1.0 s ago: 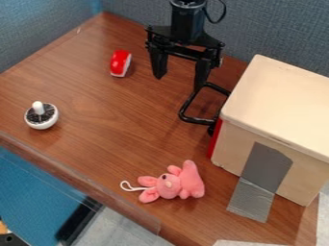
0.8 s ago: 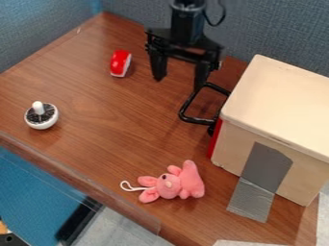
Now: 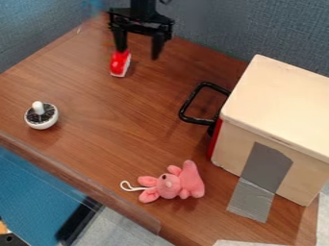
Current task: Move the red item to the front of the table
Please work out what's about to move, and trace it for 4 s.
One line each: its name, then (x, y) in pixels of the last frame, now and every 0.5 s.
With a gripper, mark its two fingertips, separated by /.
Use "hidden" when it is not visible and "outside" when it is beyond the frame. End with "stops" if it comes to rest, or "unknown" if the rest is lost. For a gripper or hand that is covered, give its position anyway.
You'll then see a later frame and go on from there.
red and white toy sushi: (120, 64) (120, 64) (120, 64) (123, 67) (127, 72) (127, 102) (119, 130) (103, 145) (94, 152)
black robot gripper: (121, 51)/(154, 59) (107, 51)/(138, 59) (103, 56)/(133, 64) (112, 68)/(132, 74) (116, 75)/(138, 81) (115, 105)/(139, 113) (106, 130)/(131, 141) (90, 145)/(115, 157) (78, 149)/(109, 160)

